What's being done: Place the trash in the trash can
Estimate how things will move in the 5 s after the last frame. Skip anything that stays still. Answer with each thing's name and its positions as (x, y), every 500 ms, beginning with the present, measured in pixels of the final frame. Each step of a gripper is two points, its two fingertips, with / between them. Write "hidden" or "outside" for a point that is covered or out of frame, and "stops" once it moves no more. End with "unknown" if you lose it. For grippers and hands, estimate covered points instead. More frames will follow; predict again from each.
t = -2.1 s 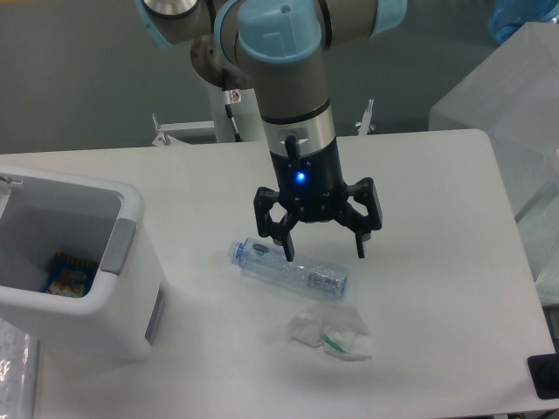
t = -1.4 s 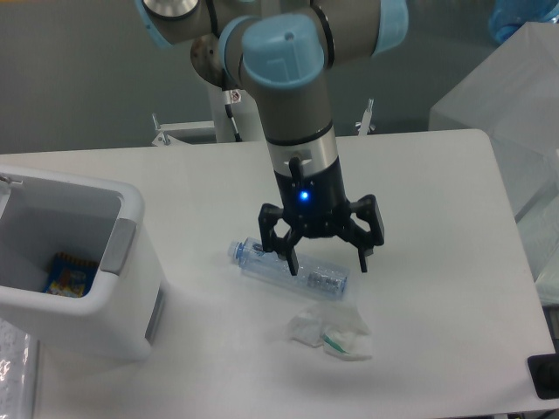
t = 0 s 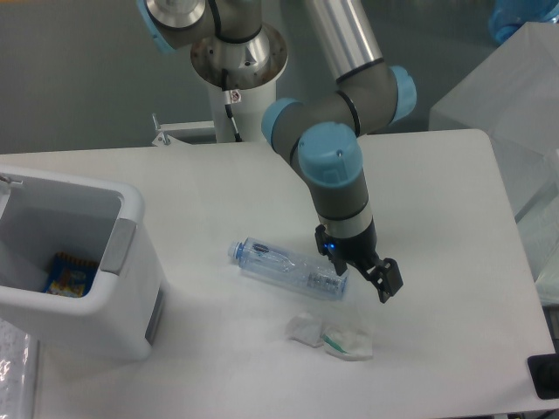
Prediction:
crumpled white plastic wrapper: (331, 332) (331, 332) (331, 332) (331, 332) (331, 336) (330, 345) (332, 356) (327, 363) (303, 358) (271, 348) (192, 294)
gripper: (385, 296)/(346, 270) (380, 311)/(345, 283) (371, 317)/(336, 287) (368, 326)/(333, 297) (362, 325)/(337, 306) (353, 323)/(343, 316) (350, 327)/(341, 322) (340, 327)/(339, 327) (331, 326)/(331, 326) (295, 302)/(295, 302) (225, 243)/(225, 243)

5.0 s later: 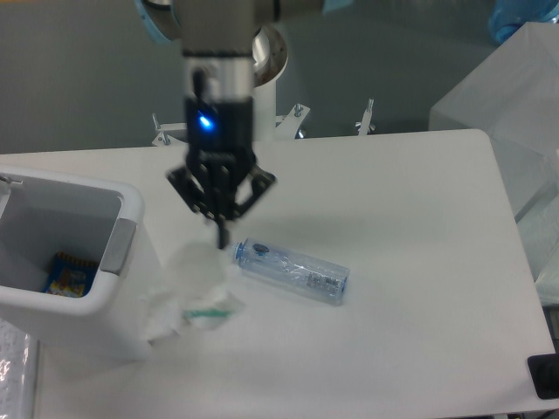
crumpled white plastic wrapper: (192, 294) (66, 234) (38, 221) (10, 208) (27, 224) (58, 254) (82, 277) stops
gripper: (225, 243)/(225, 243) (111, 192)/(111, 192) (37, 173)/(37, 173) (39, 179)/(39, 179) (58, 187)/(32, 174) (113, 189)/(62, 170) (277, 203)/(217, 196) (356, 245)/(299, 237) (371, 260)/(331, 237) (318, 269)/(300, 234) (279, 260)/(267, 224)

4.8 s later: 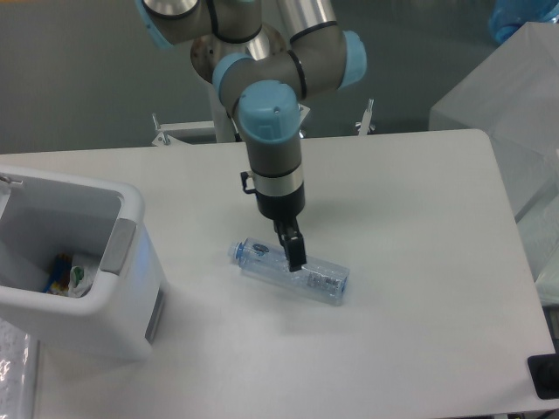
gripper: (292, 269)/(278, 232) (272, 266)/(262, 228) (262, 276)/(254, 237) (262, 280)/(254, 241) (265, 282)/(256, 243) (263, 286)/(253, 248) (264, 284)/(254, 250) (263, 286)/(254, 254) (264, 287)/(254, 256) (263, 287)/(253, 257) (263, 285)/(255, 261)

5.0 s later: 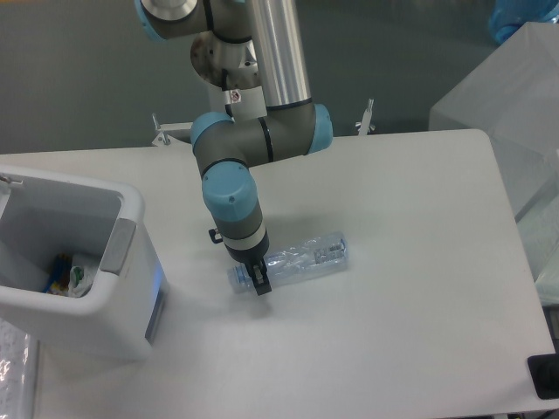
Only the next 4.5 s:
clear plastic bottle: (291, 263) (300, 277) (296, 296) (255, 284) (162, 246) (78, 217) (46, 232) (26, 257) (48, 270) (60, 280)
gripper: (263, 285)/(255, 261) (275, 305)/(262, 282) (291, 344)/(262, 326) (275, 320)/(231, 310) (163, 273)/(110, 262) (60, 236)/(1, 220) outside outside (19, 238)/outside (49, 253)/outside

